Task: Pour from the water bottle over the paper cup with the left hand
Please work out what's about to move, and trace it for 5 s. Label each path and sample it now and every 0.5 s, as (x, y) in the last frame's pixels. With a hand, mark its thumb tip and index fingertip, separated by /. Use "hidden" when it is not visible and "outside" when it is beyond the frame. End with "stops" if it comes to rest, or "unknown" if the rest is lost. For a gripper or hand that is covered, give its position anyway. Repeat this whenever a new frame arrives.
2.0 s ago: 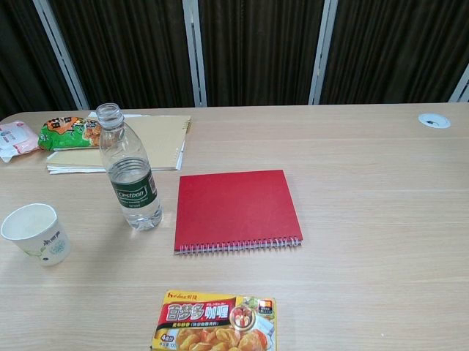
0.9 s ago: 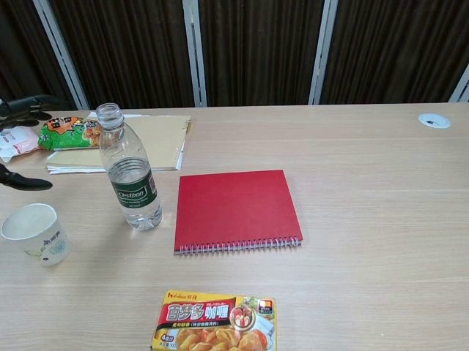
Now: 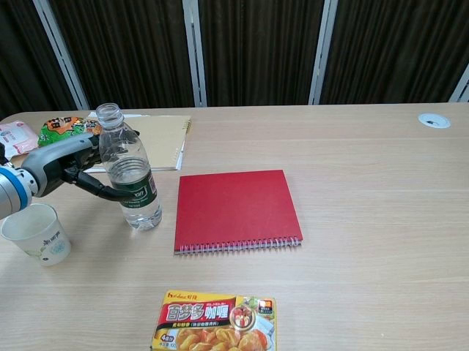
clear water bottle with green label: (130, 173) (130, 173) (136, 170) (139, 162) (104, 105) (35, 111) (0, 150) (0, 166) (0, 164) (0, 162) (0, 158)
left robot hand: (134, 196)/(138, 133) (155, 197)/(155, 146) (164, 194)/(166, 147) (166, 176)/(166, 161) (133, 122)/(136, 119) (55, 136)/(61, 132) (6, 173)/(11, 165) outside outside outside (0, 175)/(0, 165)

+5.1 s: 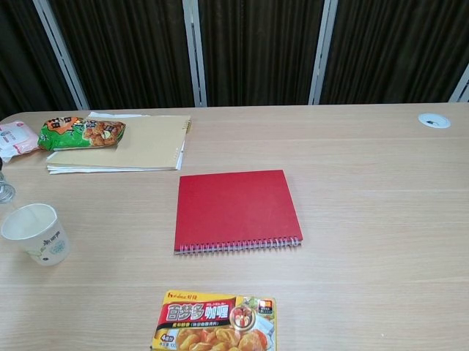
clear water bottle with green label: (0, 157) (0, 154) (0, 152) (0, 144) (10, 112) (70, 90) (162, 141) (150, 160) (134, 173) (128, 186) (125, 188)
left robot hand: (0, 175)/(0, 165) (0, 171)/(0, 161) (0, 170)/(0, 160) outside (17, 150)/(22, 144) (105, 117)/(116, 113) (191, 161)/(193, 158) (180, 175)/(179, 168) (163, 187)/(167, 173) (156, 203)/(166, 175) (147, 197)/(147, 146)

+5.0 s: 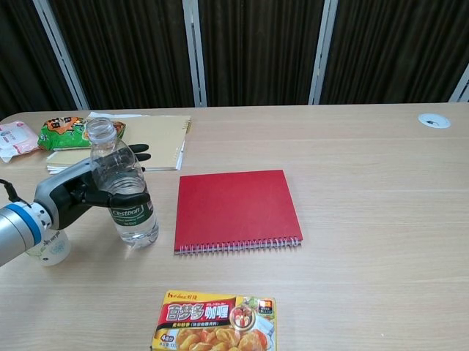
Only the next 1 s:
left robot hand: (149, 197)/(148, 147) (119, 187)/(131, 132) outside

